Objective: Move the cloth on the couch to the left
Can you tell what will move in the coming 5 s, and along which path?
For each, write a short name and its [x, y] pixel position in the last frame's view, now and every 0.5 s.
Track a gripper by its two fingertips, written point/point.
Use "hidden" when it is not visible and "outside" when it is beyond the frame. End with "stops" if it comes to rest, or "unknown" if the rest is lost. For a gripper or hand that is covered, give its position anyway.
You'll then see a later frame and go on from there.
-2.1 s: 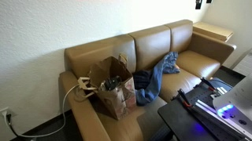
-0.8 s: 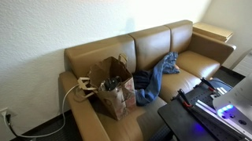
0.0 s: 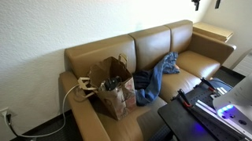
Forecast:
gripper: [215, 8]/[197, 10] [214, 25]/[197, 26] [203, 31]/[188, 31] [195, 42]/[183, 41] [191, 44]/[180, 42] [181, 52]/[174, 48] [180, 53]/[173, 49] [179, 55]/[173, 50] [177, 57]/[172, 52] [173, 58]/[168, 53] [173, 54]/[168, 49]

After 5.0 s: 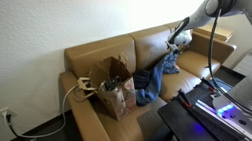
gripper: [173, 54]/[168, 49] [172, 53]/[167, 48] [172, 57]/[167, 53] [172, 60]/[167, 56] [173, 55]/[167, 51] [170, 57]/[164, 53] [166, 61]/[161, 57] [168, 62]/[165, 59] [168, 61]/[168, 61] [163, 60]/[162, 60] [154, 59]/[154, 59]

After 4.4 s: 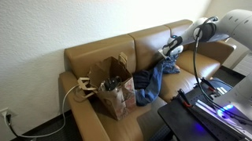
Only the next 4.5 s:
blue denim jeans: [156, 79] [153, 81] [150, 82] [146, 84] [142, 86] [140, 87] [139, 91] [139, 93] stops
brown paper bag: [112, 87] [112, 87] [112, 87] [112, 87] [112, 87] [112, 87] [108, 89] [105, 91] stops
gripper: [165, 60]/[165, 60] [156, 59]/[155, 59] [151, 60]/[151, 59] [142, 62]/[142, 62] [125, 69]/[125, 69] [123, 73]/[123, 72] [119, 81]/[119, 80] [122, 85]/[119, 83] [128, 87]/[120, 86] [134, 83]/[126, 86]

